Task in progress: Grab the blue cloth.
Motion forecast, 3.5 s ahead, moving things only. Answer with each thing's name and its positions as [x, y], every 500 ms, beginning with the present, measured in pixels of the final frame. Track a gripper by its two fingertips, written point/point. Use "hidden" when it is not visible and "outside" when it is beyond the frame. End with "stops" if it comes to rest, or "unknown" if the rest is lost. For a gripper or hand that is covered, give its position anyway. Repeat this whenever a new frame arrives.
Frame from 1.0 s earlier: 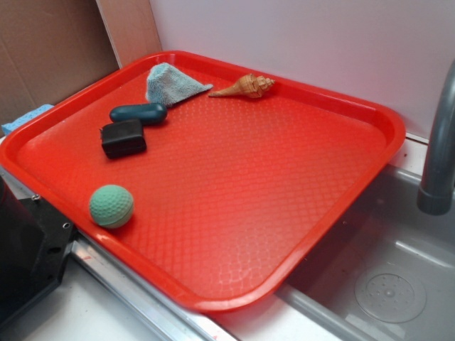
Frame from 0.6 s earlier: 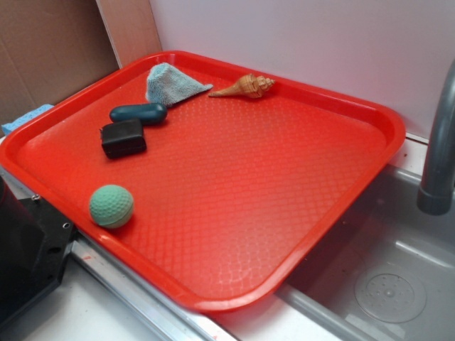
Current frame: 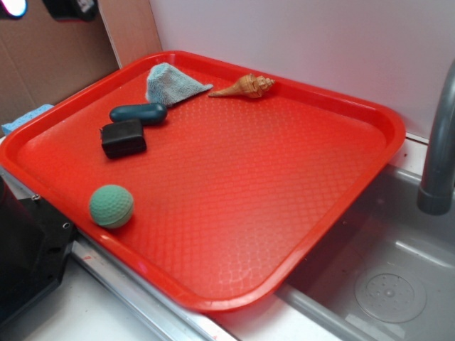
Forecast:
light blue cloth: [173, 85] [173, 85] [173, 85] [169, 86] [166, 86] [163, 88] [150, 75] [140, 51]
robot's right gripper: [23, 18]/[80, 20] [68, 39]/[124, 35] [106, 69]/[157, 66] [125, 85]/[172, 83] [139, 91]/[178, 89] [150, 93]/[166, 92] [141, 74]/[154, 75] [132, 38]/[146, 39]

